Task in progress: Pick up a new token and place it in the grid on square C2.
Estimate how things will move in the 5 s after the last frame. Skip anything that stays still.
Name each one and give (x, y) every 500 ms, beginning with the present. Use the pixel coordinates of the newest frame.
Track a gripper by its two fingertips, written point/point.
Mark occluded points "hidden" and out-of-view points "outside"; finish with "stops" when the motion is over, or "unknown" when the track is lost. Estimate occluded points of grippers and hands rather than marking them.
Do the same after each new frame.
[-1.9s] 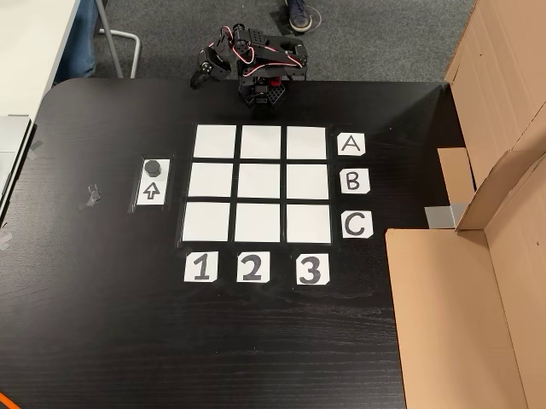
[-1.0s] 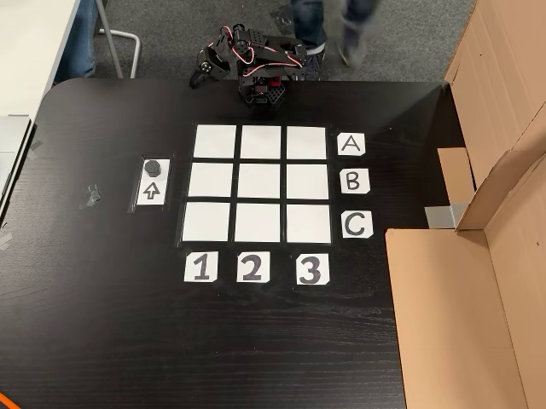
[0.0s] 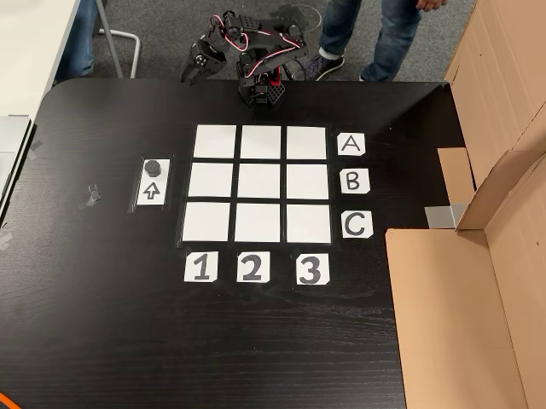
gripper: (188, 85)/(183, 83) (184, 84)/(165, 81) (171, 86)/(146, 87) (153, 93)/(122, 96) (152, 114)/(119, 122) (155, 134)/(122, 146) (155, 148)/(122, 161) (164, 156)/(129, 172) (165, 159)/(130, 175) (166, 161)/(132, 176) (166, 165)/(155, 169)

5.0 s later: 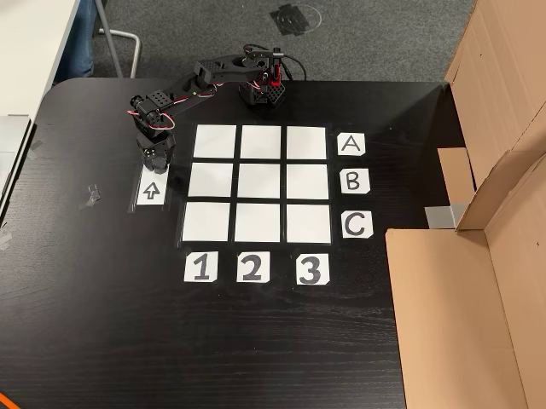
dark gray token: (159, 165) (155, 160) (166, 160) (188, 169) (210, 180) (230, 193) (243, 202) (251, 208) (252, 212) (252, 216) (253, 218)
gripper: (166, 165)/(155, 169) (162, 160)/(151, 164) (169, 158)/(159, 163) (191, 168)/(182, 174) (213, 179)/(204, 186) (236, 192)/(229, 200) (244, 203)/(238, 211) (253, 206)/(248, 214) (255, 209)/(250, 218) (255, 210)/(246, 225) (255, 208)/(241, 229)

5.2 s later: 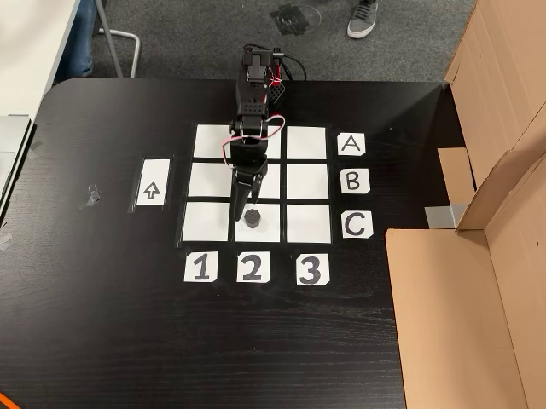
gripper: (254, 203)/(239, 225) (217, 174)/(196, 180) (168, 121)/(143, 107) (142, 67)/(128, 51) (166, 57)/(166, 57) (184, 73)/(184, 73) (190, 85)/(190, 85) (192, 90)/(192, 90) stops

